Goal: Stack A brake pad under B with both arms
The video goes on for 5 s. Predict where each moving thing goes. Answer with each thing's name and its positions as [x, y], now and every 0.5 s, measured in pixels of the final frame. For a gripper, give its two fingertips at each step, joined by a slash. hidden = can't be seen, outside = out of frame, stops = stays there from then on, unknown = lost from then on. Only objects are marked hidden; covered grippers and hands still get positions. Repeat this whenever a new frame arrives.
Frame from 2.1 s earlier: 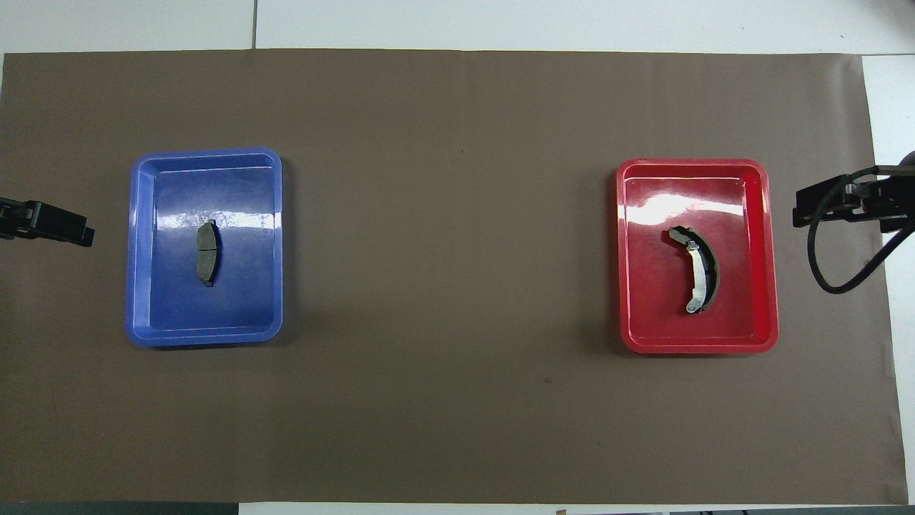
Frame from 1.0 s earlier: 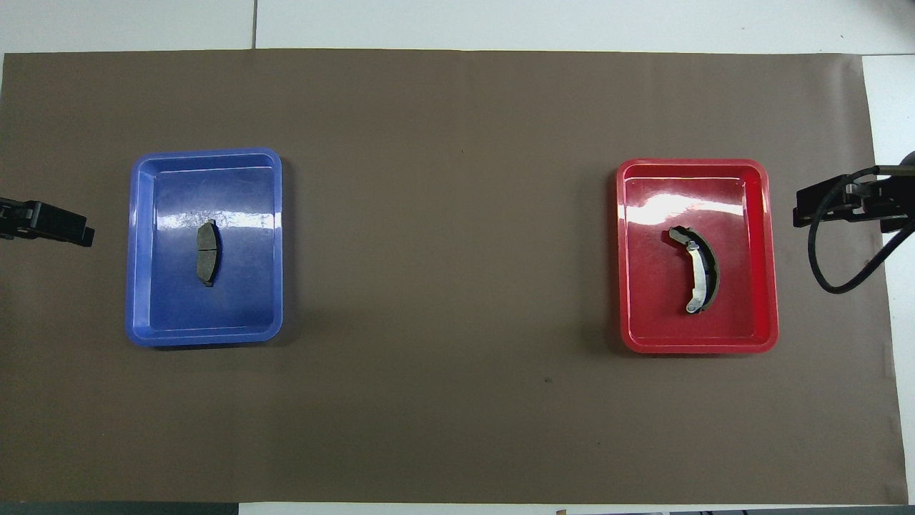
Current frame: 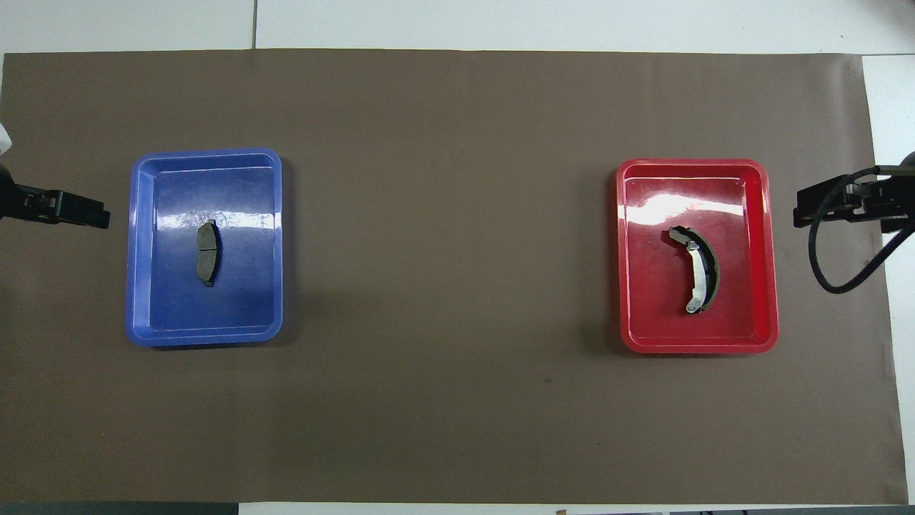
small dark brake pad: [207, 252] [207, 252] [207, 252] [207, 252] [205, 245] [283, 238] [394, 249] [429, 254] stops
curved silver and black brake shoe: [696, 267] [696, 267] [696, 267] [696, 267] [696, 267] [696, 268] [696, 270] [692, 249] [627, 240] [540, 236] hidden
robot's left gripper: [94, 217]/[22, 211] [162, 220]/[103, 214] [217, 244]/[167, 238] [216, 251]/[190, 250] [212, 245]/[190, 244] [304, 235]/[281, 235] [402, 247]/[381, 247] [444, 254]/[421, 254] [403, 237]/[350, 238] [228, 215]/[166, 215] [101, 231]/[29, 229]
robot's right gripper: [885, 222]/[802, 217] [880, 222]/[798, 218] [792, 235]/[727, 236] [733, 256]/[681, 263] [727, 261]/[680, 270] [724, 261]/[681, 271] [713, 266]/[690, 271] [719, 246]/[694, 249] [670, 233]/[644, 235] [562, 240]/[536, 240] [479, 241]/[456, 240]

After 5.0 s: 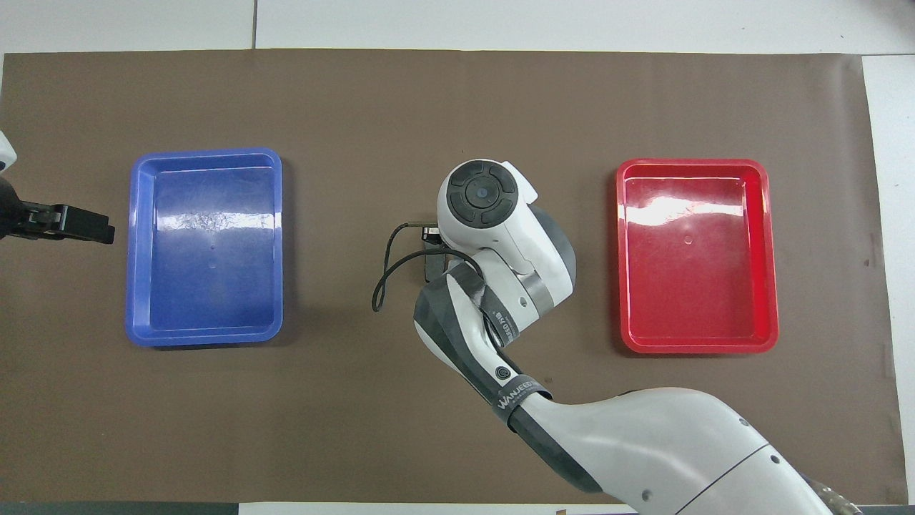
robot's left gripper: [100, 232]/[28, 229] [63, 237]/outside stops
robot's right gripper: [479, 241]/[455, 240] [458, 253]/[434, 251] [457, 252]/[434, 251] [457, 252]/[434, 252] [457, 253]/[434, 252] [460, 253]/[431, 253] [481, 246]/[430, 245] [615, 184]/[556, 171] [790, 187]/[718, 173] [903, 238]/[820, 225] [912, 243]/[825, 233]

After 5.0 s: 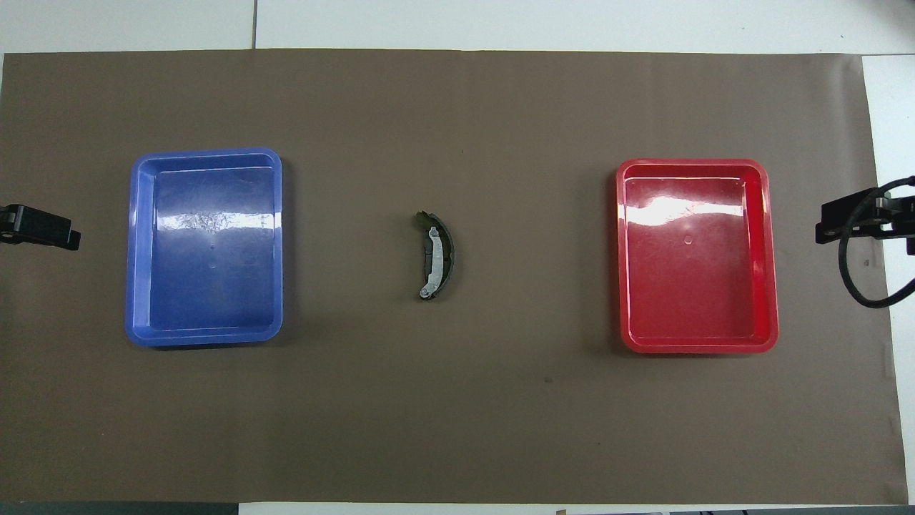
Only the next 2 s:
robot's right gripper: [911, 243]/[825, 233] [909, 238]/[823, 229] [900, 229]/[814, 227] [894, 224]/[809, 223] [894, 224]/[809, 223]

